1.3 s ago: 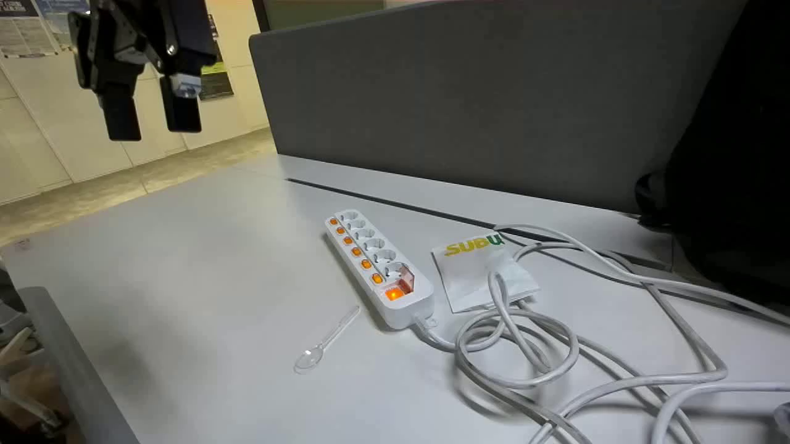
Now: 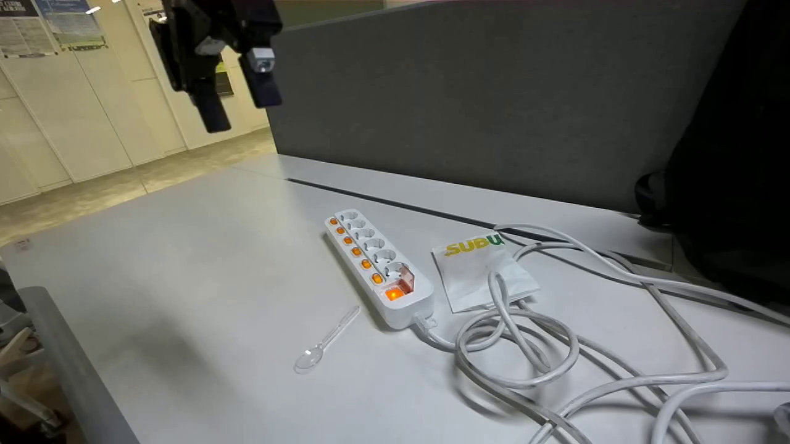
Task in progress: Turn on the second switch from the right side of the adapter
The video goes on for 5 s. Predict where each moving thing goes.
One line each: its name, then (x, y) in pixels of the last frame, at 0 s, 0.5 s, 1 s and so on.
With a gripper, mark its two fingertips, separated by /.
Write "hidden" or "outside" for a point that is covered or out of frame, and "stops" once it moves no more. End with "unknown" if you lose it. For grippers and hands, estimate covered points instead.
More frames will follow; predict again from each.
gripper: (270, 106)/(222, 129) (353, 125)/(310, 128) (369, 182)/(336, 172) (372, 229)/(361, 224) (368, 234)/(367, 234) (387, 251)/(387, 250) (374, 264)/(374, 264) (370, 270)/(369, 270) (371, 273)/(371, 272) stops

